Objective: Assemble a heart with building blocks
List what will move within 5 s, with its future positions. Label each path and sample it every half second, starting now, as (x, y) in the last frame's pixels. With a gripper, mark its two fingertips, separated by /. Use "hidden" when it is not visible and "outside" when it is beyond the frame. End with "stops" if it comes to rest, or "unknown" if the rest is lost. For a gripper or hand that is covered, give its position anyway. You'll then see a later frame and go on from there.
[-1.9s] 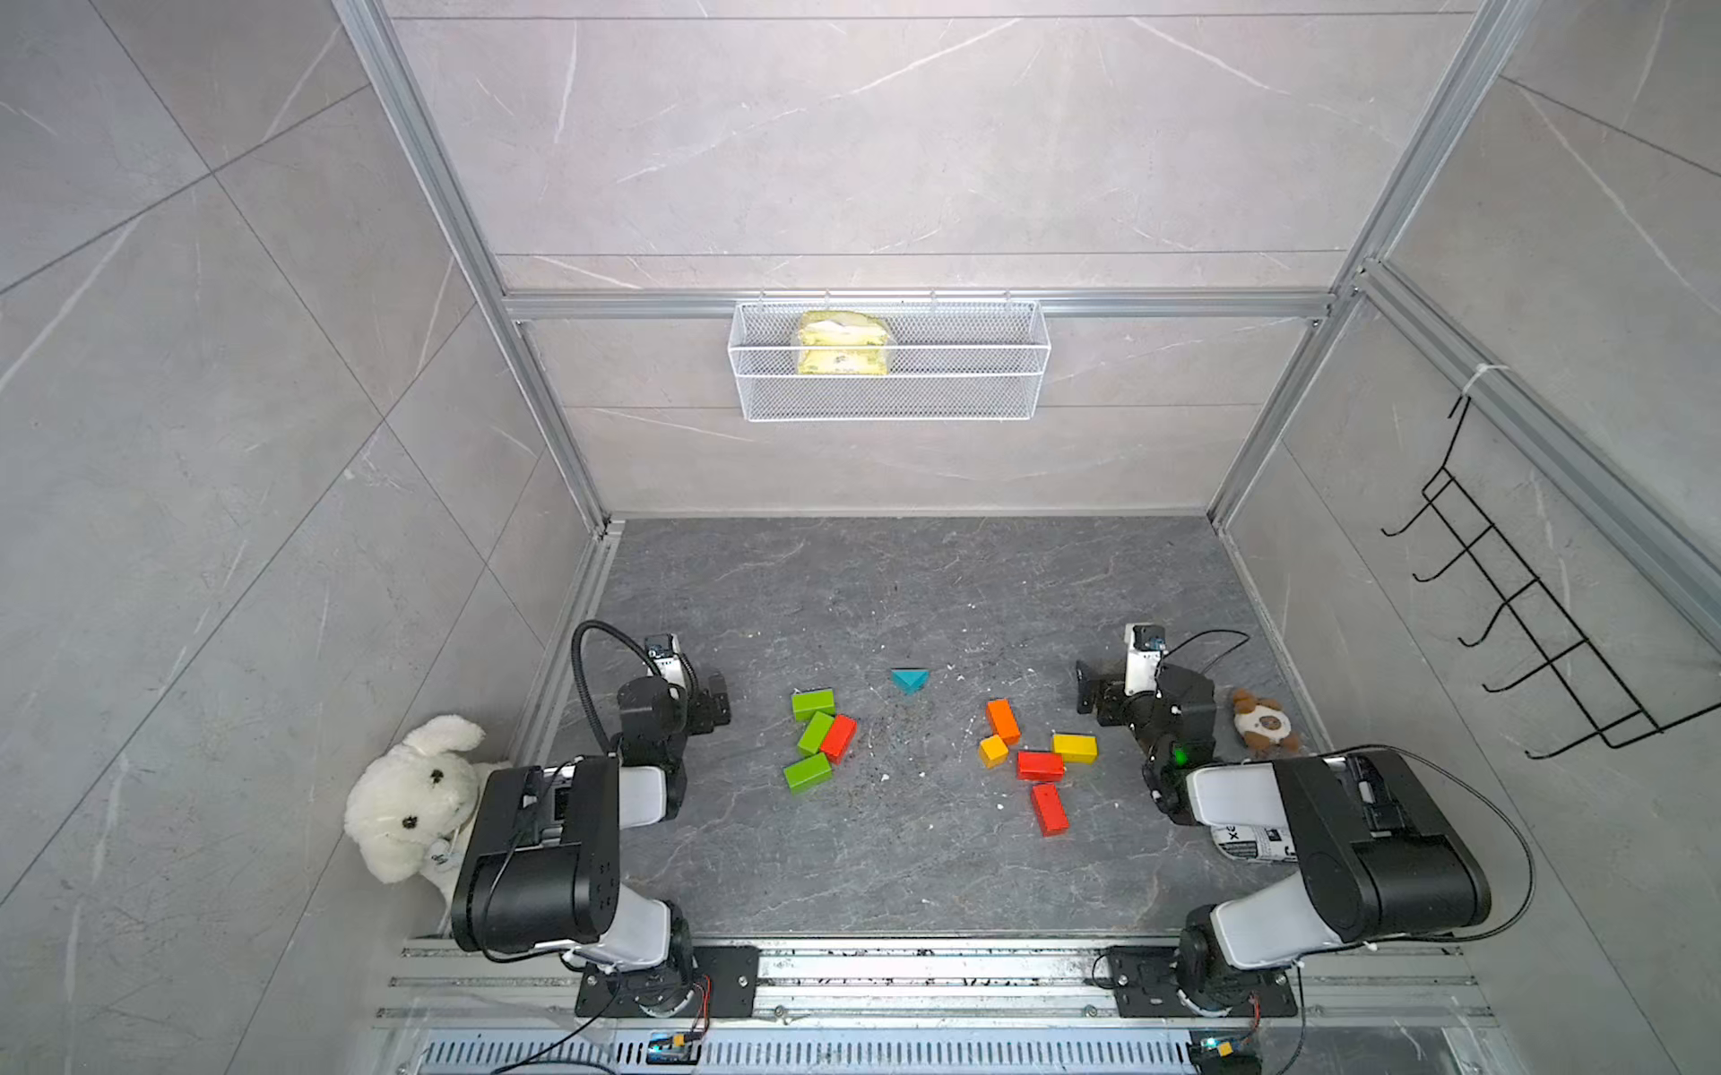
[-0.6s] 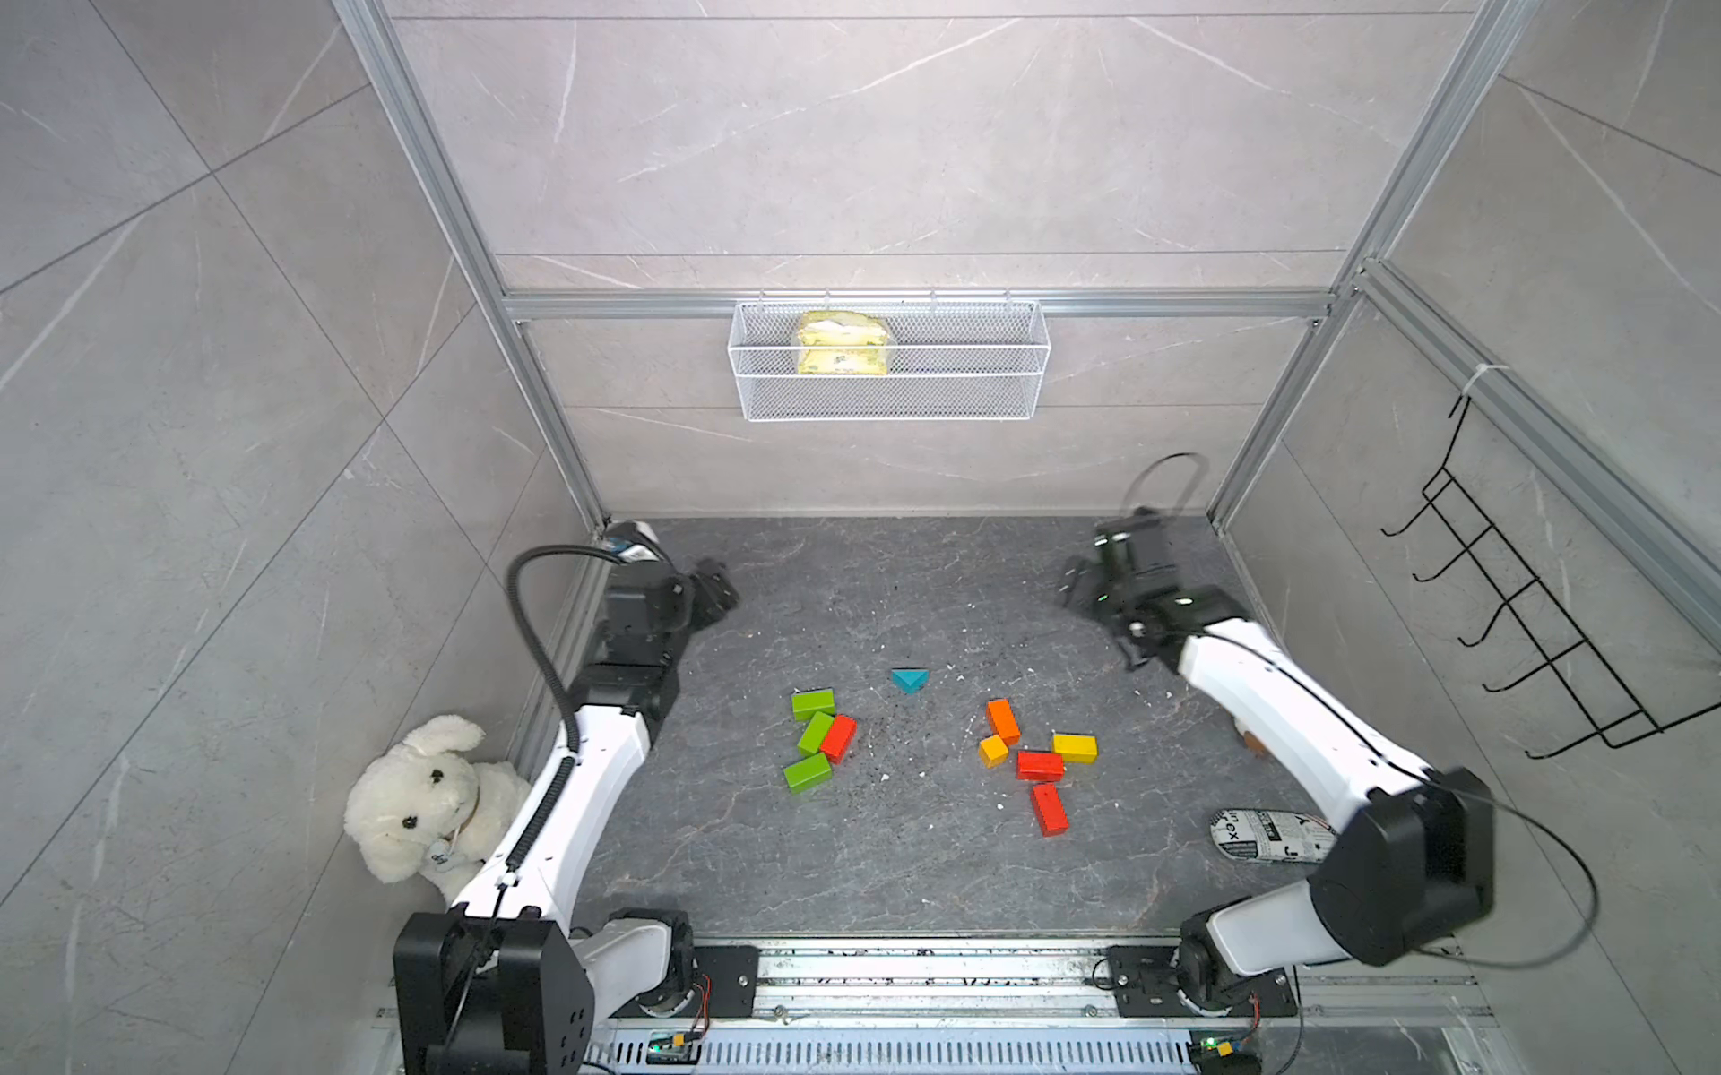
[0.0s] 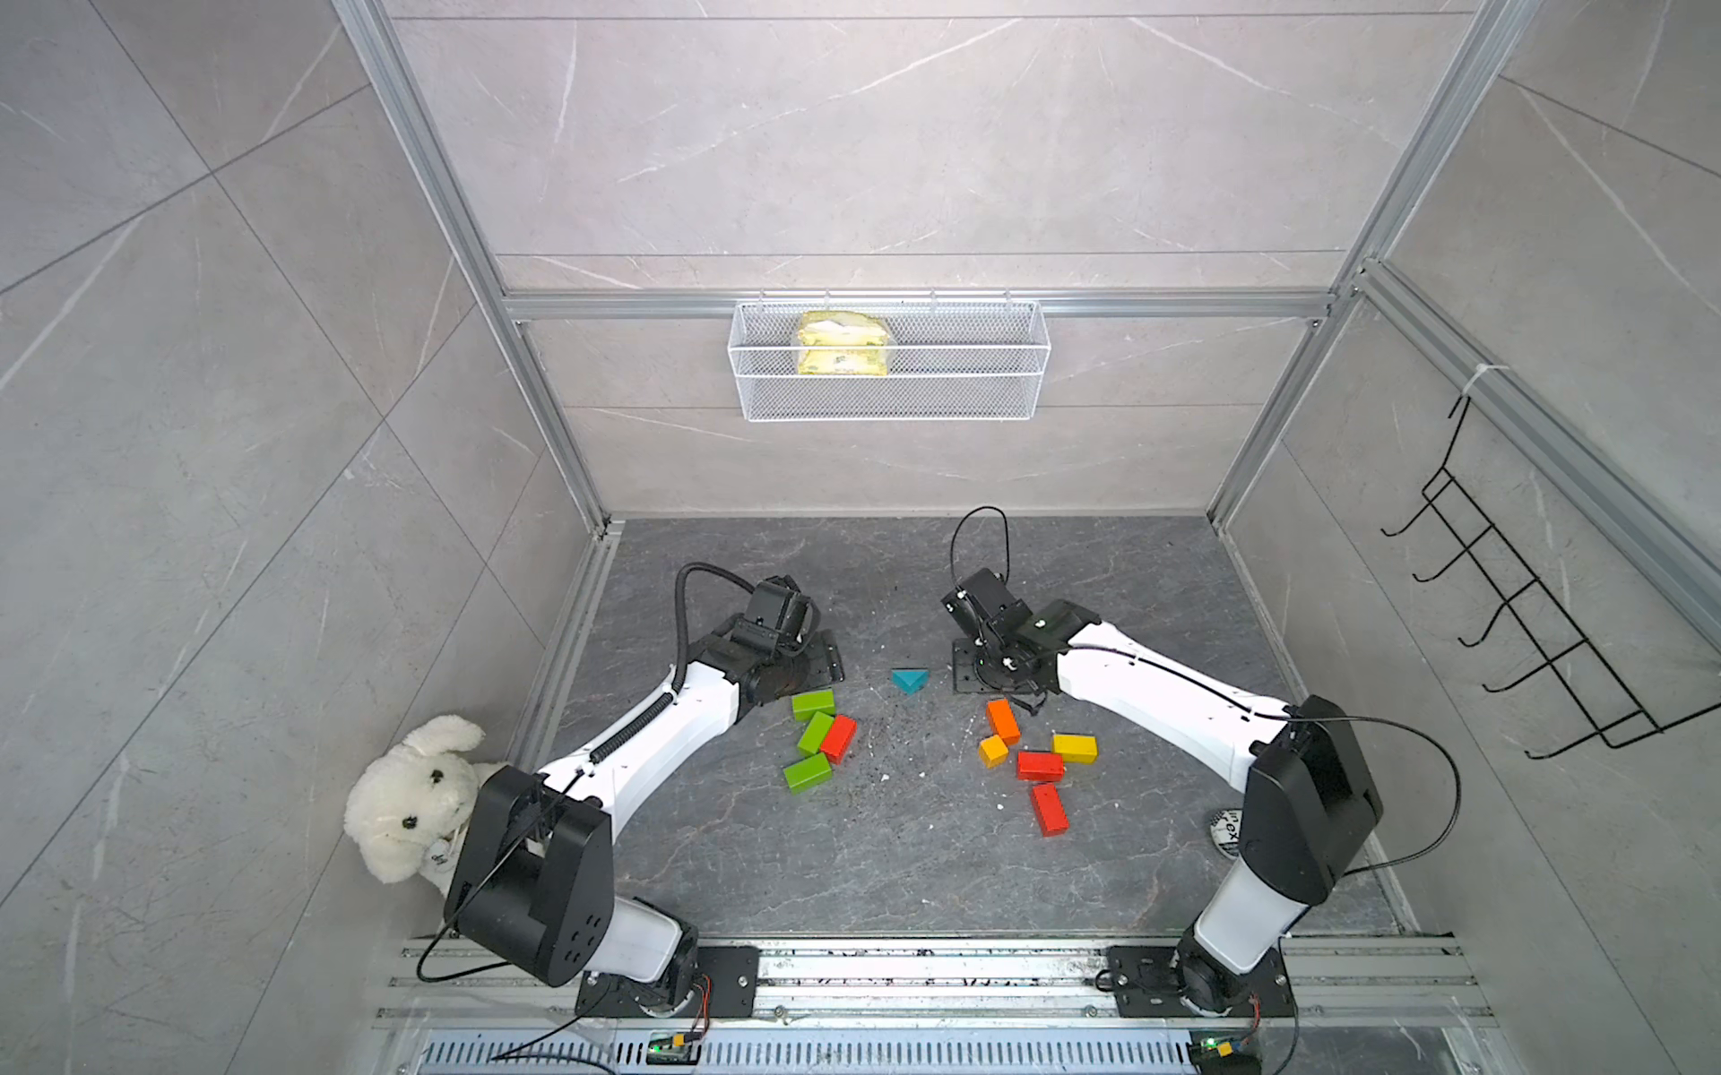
orange rectangular block: (1003, 720) (1003, 722) (982, 705) (957, 695) (949, 694) (945, 693) (940, 696) hidden hidden hidden (941, 677)
robot's left gripper: (794, 673)/(839, 660) (792, 682)/(835, 669) (793, 685)/(833, 673) (792, 702)/(832, 689) (793, 702)/(831, 690) (794, 701)/(829, 689) (795, 703)/(829, 692) (796, 702)/(829, 691) (796, 705)/(829, 694) (795, 706)/(830, 694) (795, 719)/(840, 699)
robot's right gripper: (960, 673)/(996, 673) (986, 707)/(1018, 706) (987, 713)/(1003, 713) (940, 685)/(964, 690) (957, 703)/(975, 704) (964, 701)/(977, 700) (951, 720)/(974, 717) (936, 714)/(950, 711) (933, 706)/(946, 703) (931, 699)/(944, 696) (951, 714)/(983, 706)

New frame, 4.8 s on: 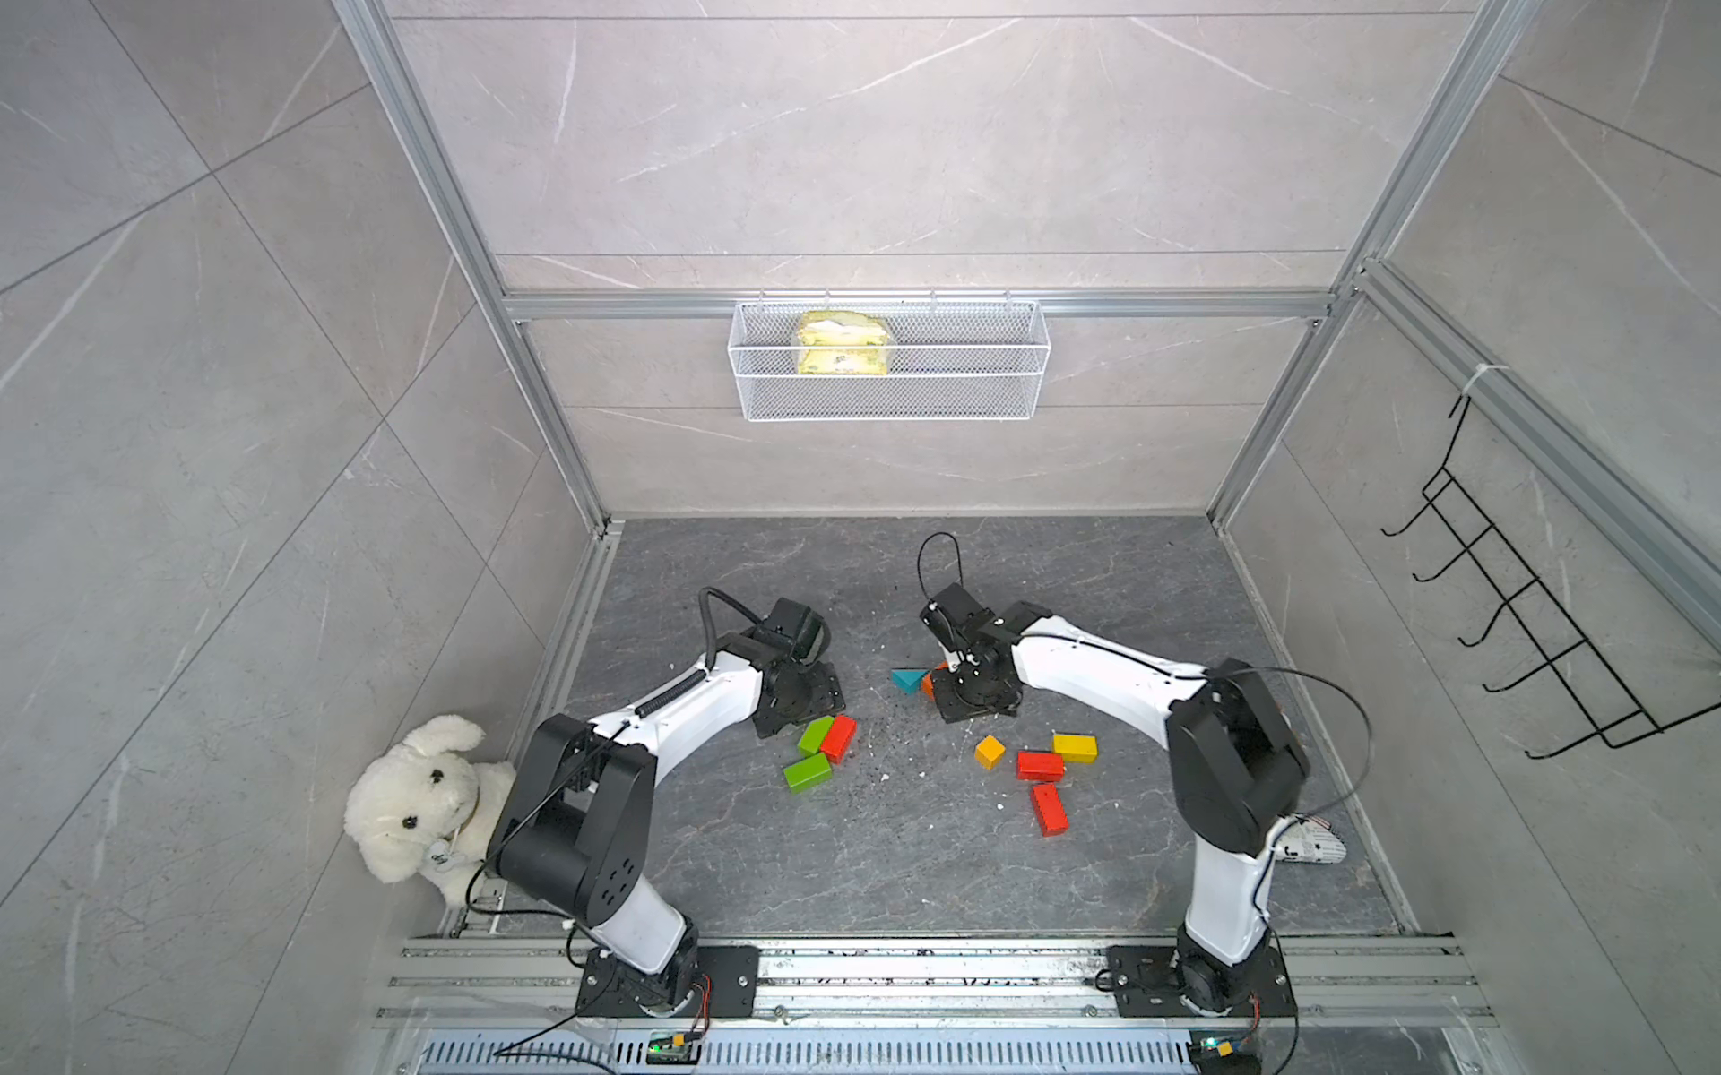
green rectangular block: hidden hidden hidden (845, 696) (851, 694) (845, 696) (854, 692) (869, 687) stops
robot's left gripper: (788, 719)/(836, 702) (805, 695)/(848, 675) (814, 693)/(849, 676) (841, 702)/(866, 689) (841, 703)/(870, 686) (830, 691)/(857, 676) (850, 695)/(869, 683) (865, 689)/(887, 674) (840, 702)/(860, 690) stops
robot's right gripper: (945, 712)/(970, 706) (964, 731)/(999, 723) (972, 733)/(1002, 726) (984, 740)/(1009, 735) stops

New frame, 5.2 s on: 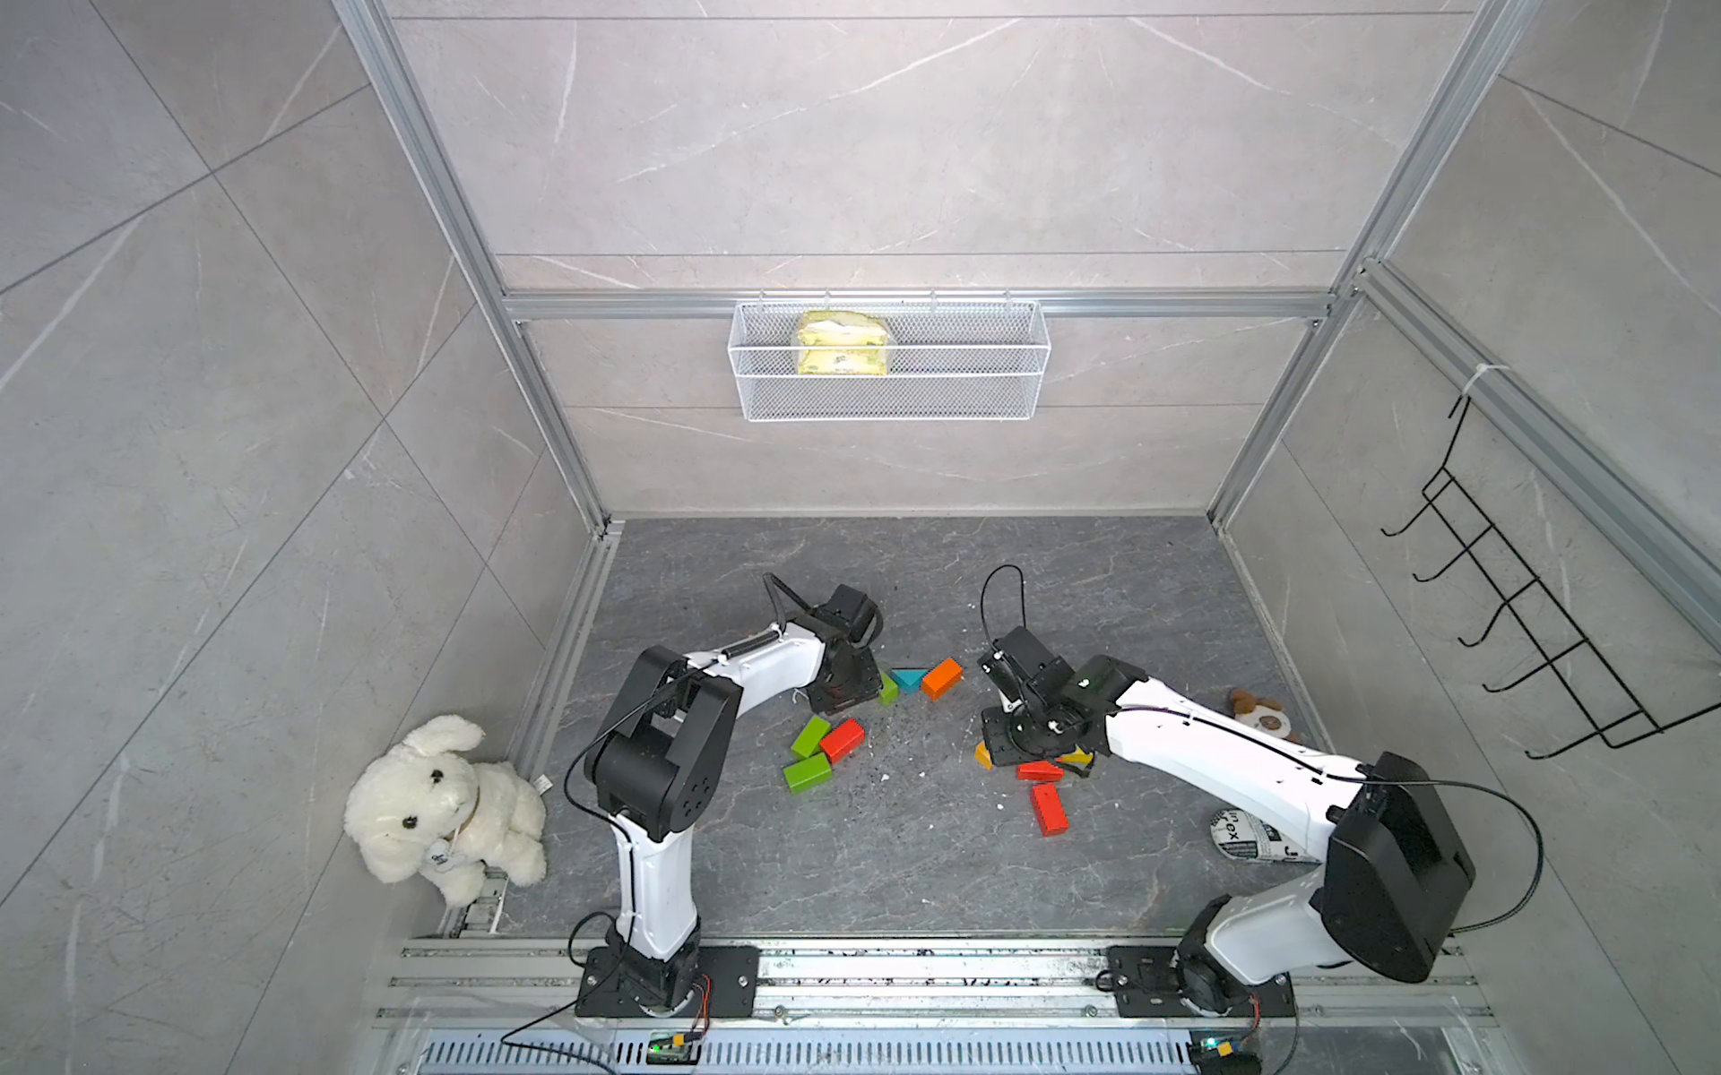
yellow rectangular block: (1070, 752) (1070, 752) (1070, 752) (1070, 752) (1070, 750) (1070, 747) (1051, 739) (1051, 739) (1047, 741) (1042, 744) (1008, 734)
robot's left gripper: (851, 702)/(871, 694) (855, 700)/(876, 691) (852, 705)/(875, 695) (851, 707)/(877, 695) (856, 705)/(882, 692) (837, 725)/(865, 711) (814, 728)/(845, 715) (801, 728)/(833, 716) (798, 732)/(832, 719) stops
robot's right gripper: (990, 746)/(1012, 742) (990, 746)/(1012, 742) (986, 748)/(1015, 743) (1013, 736)/(1058, 736) (1042, 739)/(1094, 748) (1043, 733)/(1090, 749) (1055, 722)/(1073, 729) (983, 701)/(983, 701) (1026, 721)/(1075, 723) (1031, 739)/(1056, 746) (995, 726)/(1012, 724)

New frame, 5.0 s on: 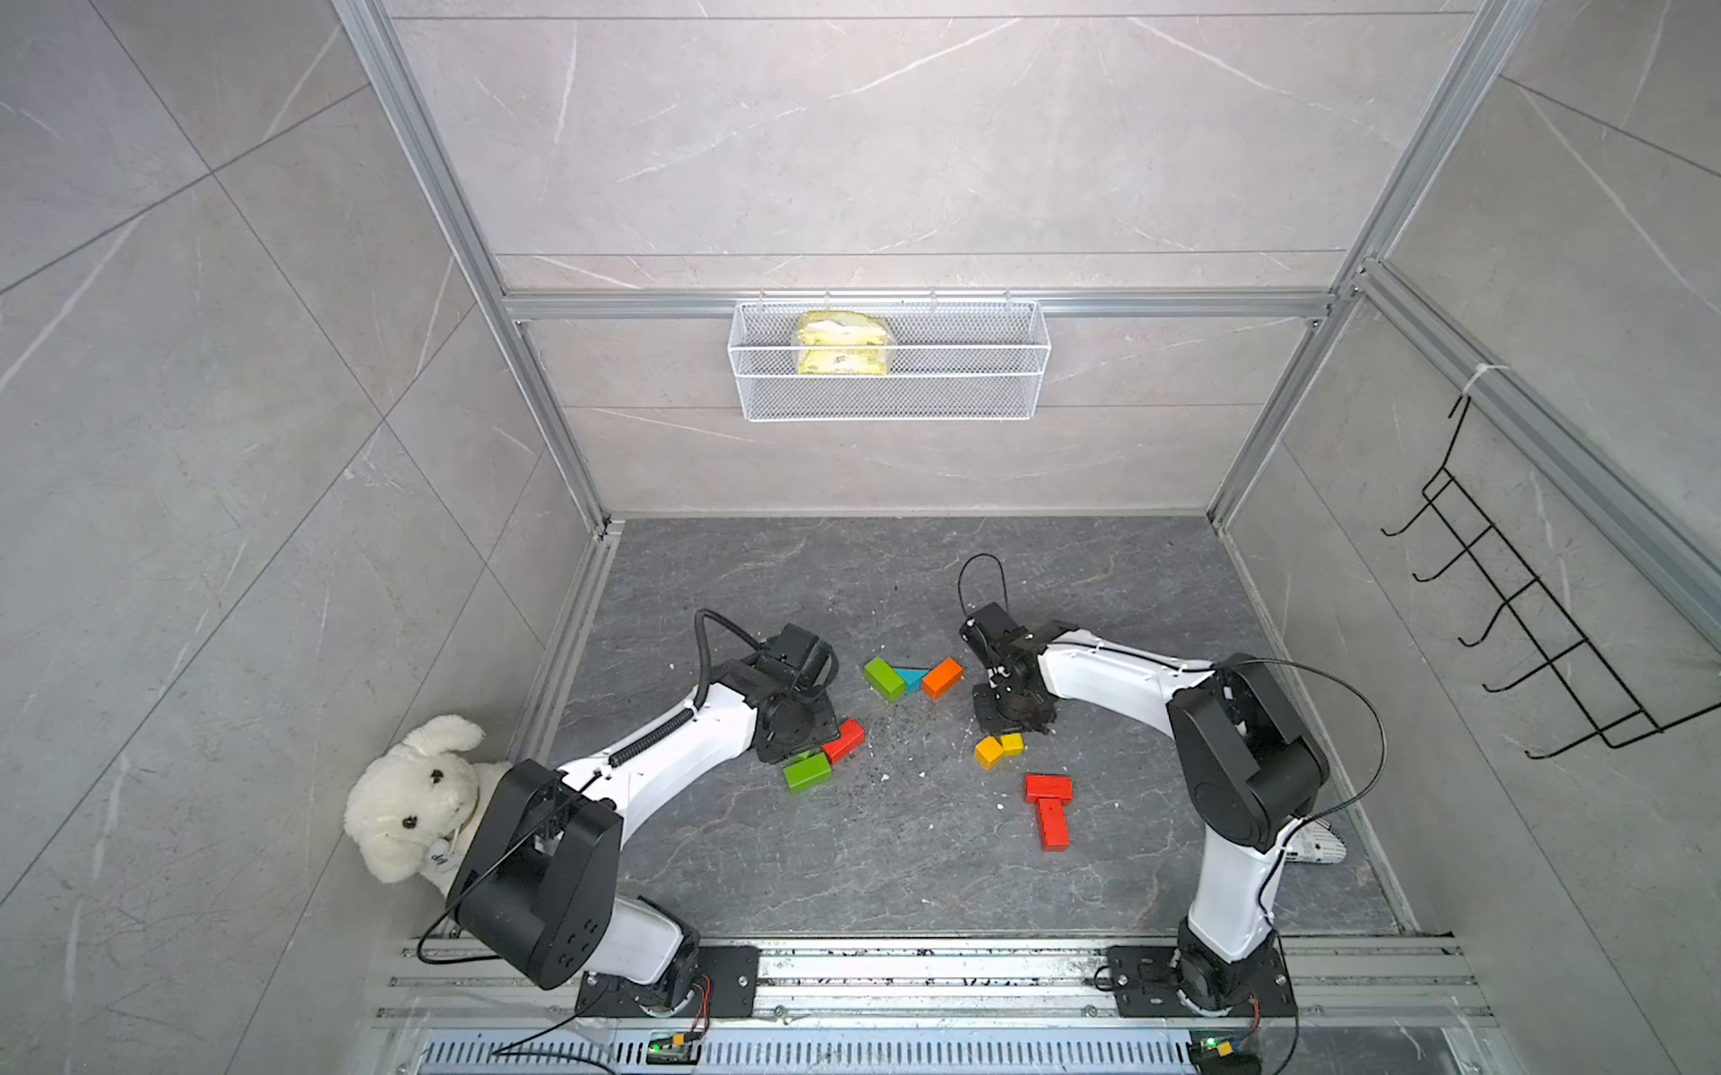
robot's right gripper: (996, 726)/(1012, 724) (993, 745)/(1027, 738) (996, 737)/(1013, 733) (965, 728)/(991, 719) (989, 749)/(1019, 747) (984, 728)/(1006, 726) (975, 727)/(1000, 724) (968, 715)/(991, 713) stops

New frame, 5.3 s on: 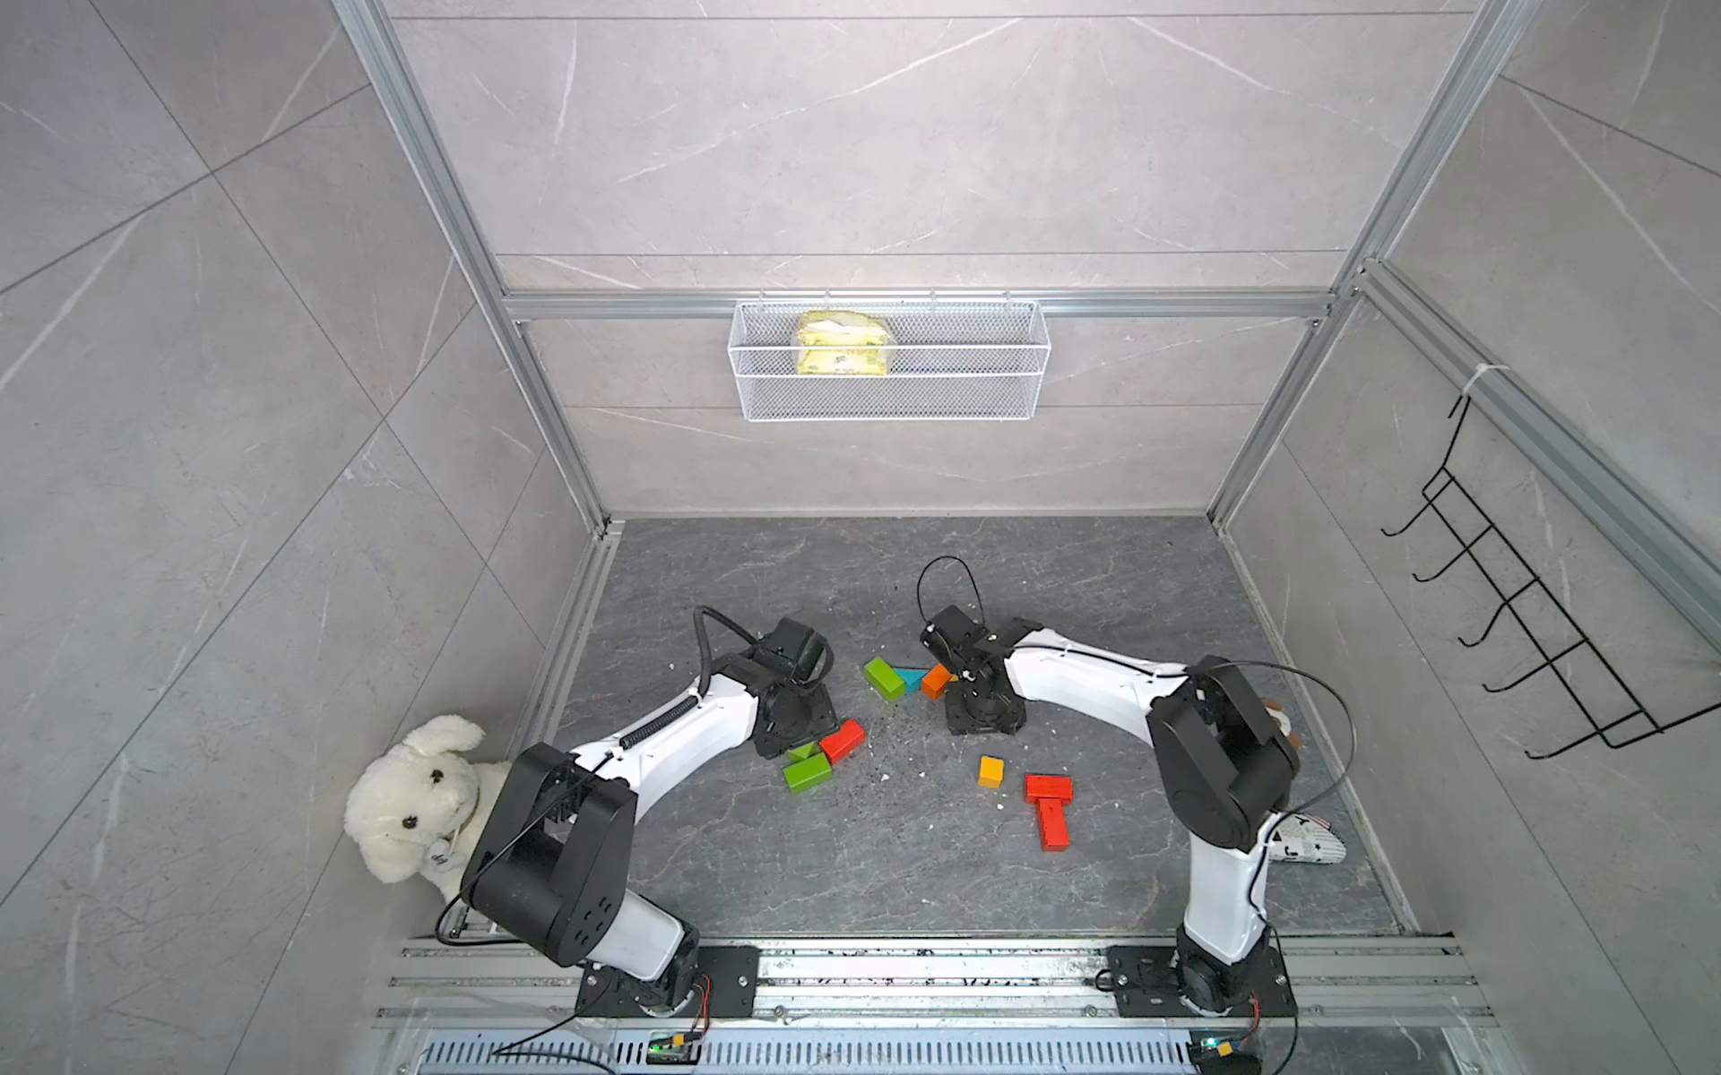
red rectangular block: (842, 739) (842, 739) (842, 739) (844, 735) (848, 724) (851, 714) (853, 706) (859, 703) (863, 699) hidden hidden
robot's left gripper: (791, 738)/(828, 723) (780, 732)/(824, 724) (831, 729)/(874, 736) (836, 737)/(858, 743) (848, 704)/(875, 714) (850, 710)/(865, 718) (850, 700)/(864, 710) (847, 694)/(869, 710) (835, 709)/(870, 712) (861, 708)/(893, 698) (846, 718)/(884, 704)
robot's right gripper: (962, 724)/(993, 722) (996, 731)/(1036, 728) (1010, 740)/(1050, 738) (1030, 739)/(1061, 740) stops

